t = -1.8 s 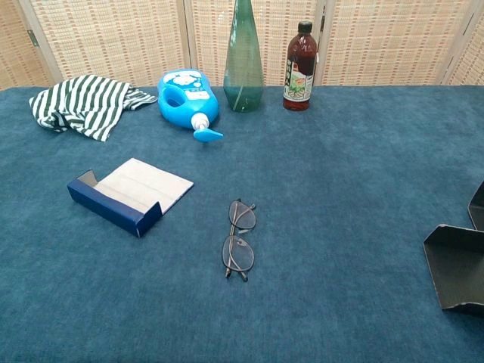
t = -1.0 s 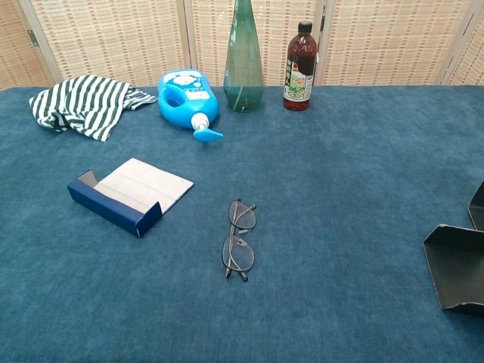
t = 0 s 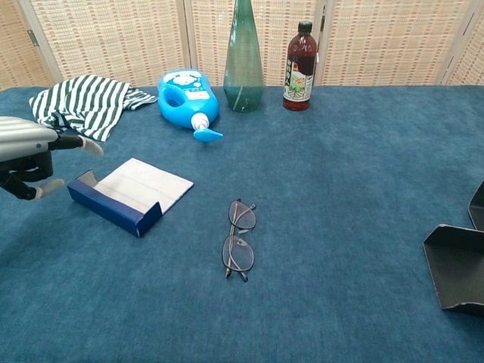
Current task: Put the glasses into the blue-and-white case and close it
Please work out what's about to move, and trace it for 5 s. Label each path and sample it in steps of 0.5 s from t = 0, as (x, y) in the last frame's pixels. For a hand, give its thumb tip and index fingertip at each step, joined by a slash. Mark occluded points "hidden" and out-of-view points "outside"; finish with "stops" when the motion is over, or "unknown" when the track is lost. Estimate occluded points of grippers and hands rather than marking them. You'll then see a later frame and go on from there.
blue-and-white glasses case: (129, 196) (103, 201) (82, 219) (75, 241) (69, 242) (52, 242) (24, 240) (24, 240) (32, 238) (71, 222) (96, 196)
left robot hand: (63, 182)/(102, 154) (30, 212)/(67, 191) (21, 241)/(59, 226) (61, 239)/(100, 232) (95, 208)/(128, 211) (78, 202)/(104, 208) (22, 196)/(55, 186) (36, 212)/(78, 175) (62, 224)/(104, 183) (106, 195)/(139, 157) (117, 167)/(145, 133)

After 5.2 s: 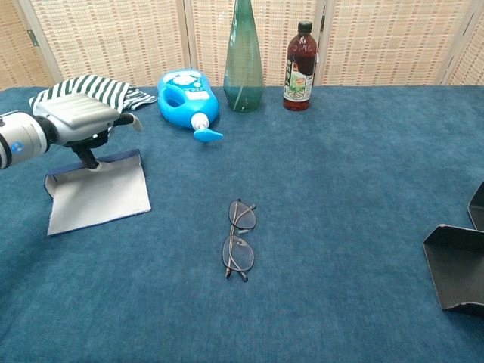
blue-and-white glasses case: (97, 193) (92, 191) (90, 178) stops
thin-framed glasses: (239, 239) (239, 239) (239, 239) (239, 239) (239, 239) (239, 239) (239, 239) (235, 236) (176, 228) (145, 225) (145, 225)
left robot hand: (110, 165)/(140, 130) (69, 171)/(101, 134) (87, 148)/(113, 109) (114, 160)/(142, 135) (146, 188)/(181, 179) (176, 229)/(222, 211) (210, 247)/(254, 228) (203, 247)/(239, 235) (148, 229)/(176, 222) (121, 211)/(147, 204) (122, 220)/(139, 211)

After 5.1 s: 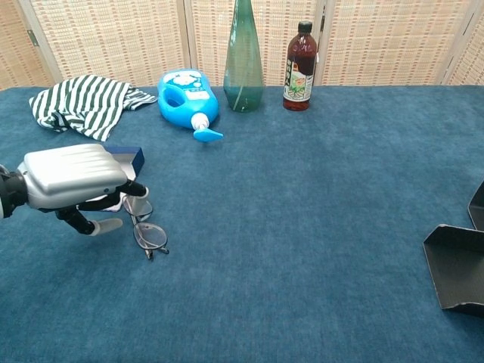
thin-framed glasses: (145, 225) (145, 225) (143, 226) (138, 221) (118, 195) (91, 179) (87, 175) (92, 176) (93, 174) (95, 170) (96, 166)
left robot hand: (122, 222)/(137, 213) (132, 222)/(144, 214) (132, 226)/(138, 222) (129, 226)/(133, 218) (112, 201)/(116, 192) (88, 181)/(88, 175) (85, 176)/(90, 160) (88, 176)/(109, 136) (89, 174)/(114, 128) (92, 168)/(116, 124) (95, 163)/(113, 119)

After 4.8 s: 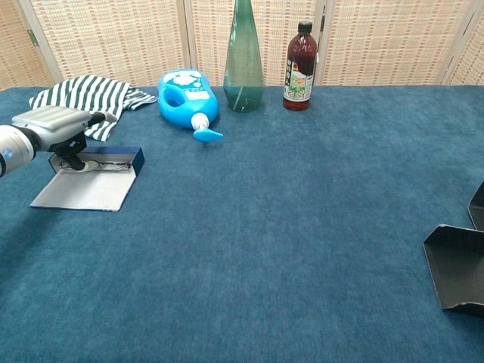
blue-and-white glasses case: (90, 178) (90, 178) (90, 178) (90, 178) (90, 178) (90, 177) (88, 170) (86, 160) (86, 153) stops
thin-framed glasses: (96, 166) (96, 165) (96, 165) (96, 165) (96, 165) (96, 164) (95, 159) (92, 153) stops
left robot hand: (98, 164)/(116, 120) (92, 161)/(109, 116) (75, 191)/(104, 149) (91, 204)/(121, 159) (102, 212)/(133, 166) (105, 211)/(136, 165) (103, 199)/(129, 157) (98, 180)/(118, 143) (96, 164)/(105, 138) (84, 163)/(82, 154) (79, 163)/(76, 156)

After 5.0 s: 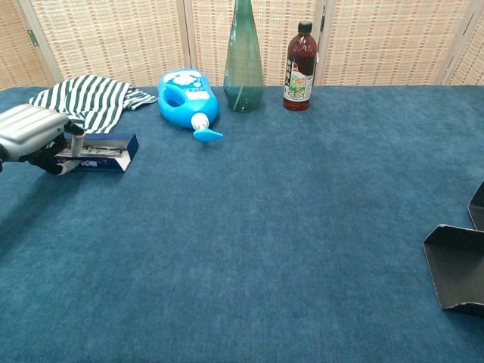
blue-and-white glasses case: (86, 153) (83, 157) (53, 184) (39, 191) (36, 187) (36, 188) (36, 189) (36, 191) stops
thin-framed glasses: (91, 150) (87, 157) (57, 185) (44, 191) hidden hidden hidden hidden hidden hidden hidden
left robot hand: (79, 163)/(76, 156) (71, 170)/(68, 164) (26, 188)/(23, 182) (21, 182)/(18, 174) (31, 175)/(31, 165) (32, 171)/(58, 143) (19, 188)/(56, 157) (28, 199)/(53, 171) (25, 204)/(60, 164) (15, 185)/(45, 134) (0, 151)/(17, 95)

